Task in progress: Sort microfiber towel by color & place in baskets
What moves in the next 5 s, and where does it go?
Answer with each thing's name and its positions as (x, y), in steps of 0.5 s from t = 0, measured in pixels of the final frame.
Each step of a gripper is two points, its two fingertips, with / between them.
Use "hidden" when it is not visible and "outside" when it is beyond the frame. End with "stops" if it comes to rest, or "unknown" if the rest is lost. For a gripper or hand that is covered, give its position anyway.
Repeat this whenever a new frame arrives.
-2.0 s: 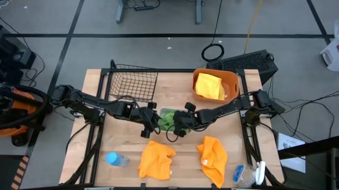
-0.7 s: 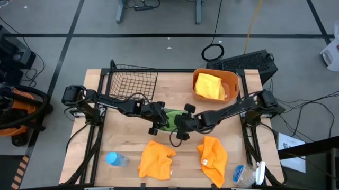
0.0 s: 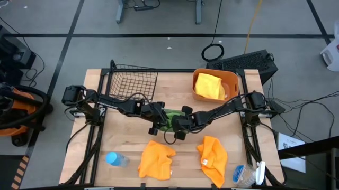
robot's left gripper: (169, 119)/(167, 125) (168, 116)/(166, 123) (168, 117)/(166, 123) (165, 119)/(164, 125) (166, 120)/(164, 127) (166, 120)/(164, 127) (167, 120)/(165, 127) (167, 125)/(164, 132) (170, 129)/(167, 136) stops
robot's right gripper: (177, 122)/(177, 122) (177, 123)/(177, 123) (180, 123)/(180, 122) (187, 129)/(190, 122) (184, 144)/(185, 141) (185, 138)/(185, 137) (192, 130)/(192, 130) (201, 149)/(201, 149) (208, 154)/(213, 149) (209, 151)/(219, 143) (209, 146)/(213, 143)

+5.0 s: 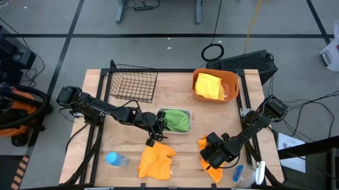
orange towel with white tag: (211, 158) (203, 155) (199, 130) (193, 129) (186, 128) (185, 128) (186, 135) (185, 136) (182, 135) (181, 134) (177, 130)
robot's left gripper: (170, 131)/(168, 138) (173, 131)/(170, 138) (179, 129)/(177, 138) (181, 124)/(179, 140) (187, 129)/(184, 144) (189, 130)/(189, 138) (187, 130)/(187, 131) (185, 139)/(184, 140) (185, 134)/(182, 149) (183, 124)/(184, 139) (182, 135)/(182, 136)
robot's right gripper: (209, 146)/(213, 143) (201, 145)/(201, 145) (199, 127)/(200, 127) (194, 126)/(194, 126) (187, 126)/(188, 125) (185, 125)/(185, 124) (187, 135)/(188, 135) (186, 138)/(186, 137) (185, 133)/(186, 132) (182, 131)/(182, 130) (182, 135)/(183, 130)

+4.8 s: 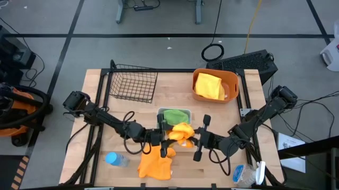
orange towel with white tag: (181, 134) (173, 125) (156, 99) (144, 79) (143, 81) (142, 84) stops
robot's left gripper: (182, 131)/(183, 139) (179, 131)/(180, 132) (155, 99)/(155, 100) (143, 73)/(144, 74) (145, 82)/(145, 82) (143, 82)/(145, 86) (137, 80)/(139, 86) (146, 79)/(148, 85) (148, 84)/(150, 88) (143, 86)/(144, 90) (145, 129)/(143, 134)
robot's right gripper: (182, 132)/(182, 131) (183, 138)/(186, 128) (187, 141)/(191, 129) stops

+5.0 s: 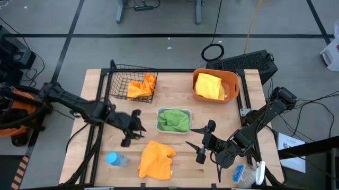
orange towel: (156, 160) (156, 160) (157, 161) (159, 157) (160, 150) (160, 147) (157, 150) (156, 148) (158, 144) stops
robot's left gripper: (146, 131)/(144, 136) (149, 139)/(148, 149) (155, 144)/(155, 156) (158, 149)/(158, 150) (160, 141)/(160, 142) (159, 144)/(159, 145) (161, 146)/(161, 146) (162, 146)/(162, 147) (151, 138)/(151, 145) (152, 143)/(152, 151) (157, 146)/(156, 147)
robot's right gripper: (186, 141)/(190, 130) (182, 148)/(186, 136) (182, 149)/(186, 138) (182, 150)/(185, 138) (174, 155)/(177, 143) (168, 152)/(171, 139) (160, 155)/(161, 144) (159, 149)/(159, 148) (165, 143)/(165, 143) stops

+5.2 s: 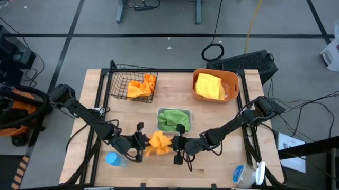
orange towel: (158, 144) (158, 144) (160, 141) (161, 140) (161, 141) (156, 135) (139, 104) (129, 87) stops
robot's left gripper: (157, 143)/(157, 143) (160, 139)/(160, 143) (164, 134)/(165, 147) (168, 130)/(169, 144) (169, 141)/(169, 142) (163, 134)/(163, 135) (141, 92)/(141, 93) (131, 74)/(131, 74) (131, 70)/(132, 71) (133, 76)/(135, 78) (132, 78)/(136, 83)
robot's right gripper: (164, 143)/(164, 143) (163, 143)/(163, 143) (163, 143)/(163, 142) (163, 143)/(163, 143) (163, 143)/(163, 143) (164, 147)/(165, 140) (171, 145)/(173, 134) stops

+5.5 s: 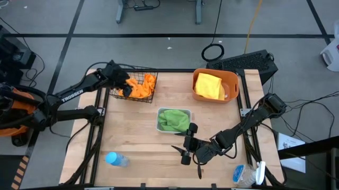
robot's left gripper: (128, 82)/(132, 87) (126, 83)/(130, 88) (127, 81)/(131, 87) (130, 79)/(132, 80) (134, 80)/(134, 81) (129, 77)/(131, 80) (133, 94)/(133, 98) (131, 102)/(131, 102) (134, 103)/(134, 103) (135, 105)/(135, 105) (136, 105)/(136, 105)
robot's right gripper: (172, 145)/(175, 134) (172, 145)/(175, 134) (172, 145)/(175, 134) (172, 145)/(175, 134) (172, 145)/(175, 134) (172, 145)/(175, 134) (176, 145)/(176, 139) (194, 133)/(194, 133) (202, 128)/(202, 128) (205, 125)/(205, 125) (204, 123)/(204, 123)

